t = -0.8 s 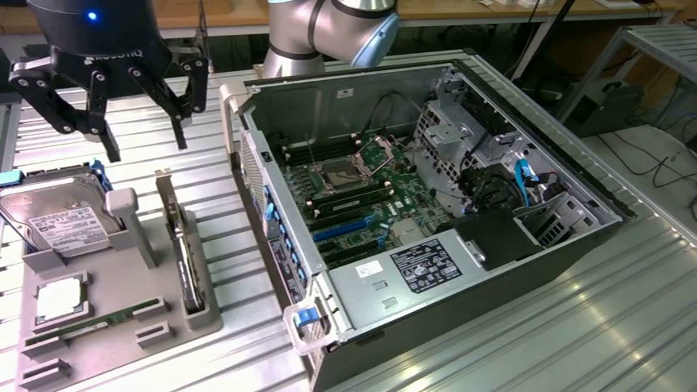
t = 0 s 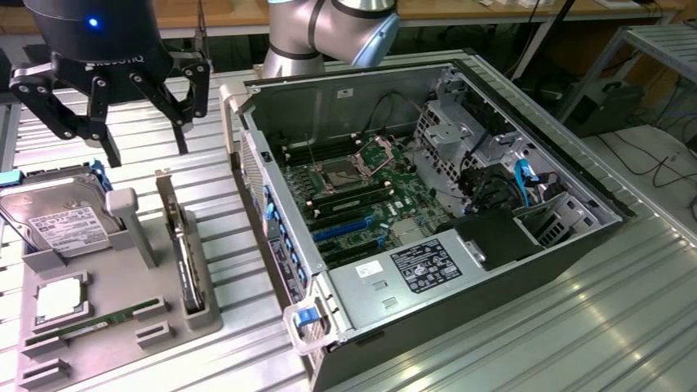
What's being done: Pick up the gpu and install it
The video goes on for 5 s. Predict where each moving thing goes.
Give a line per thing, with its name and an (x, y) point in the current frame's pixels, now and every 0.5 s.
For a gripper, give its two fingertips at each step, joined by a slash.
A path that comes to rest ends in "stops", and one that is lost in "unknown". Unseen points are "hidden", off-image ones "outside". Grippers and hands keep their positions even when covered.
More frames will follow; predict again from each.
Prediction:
gripper: (180, 149)/(120, 161) (181, 152)/(121, 164) (182, 155)/(121, 167) (182, 156)/(122, 168) (182, 158)/(123, 170) (183, 159)/(123, 171) stops

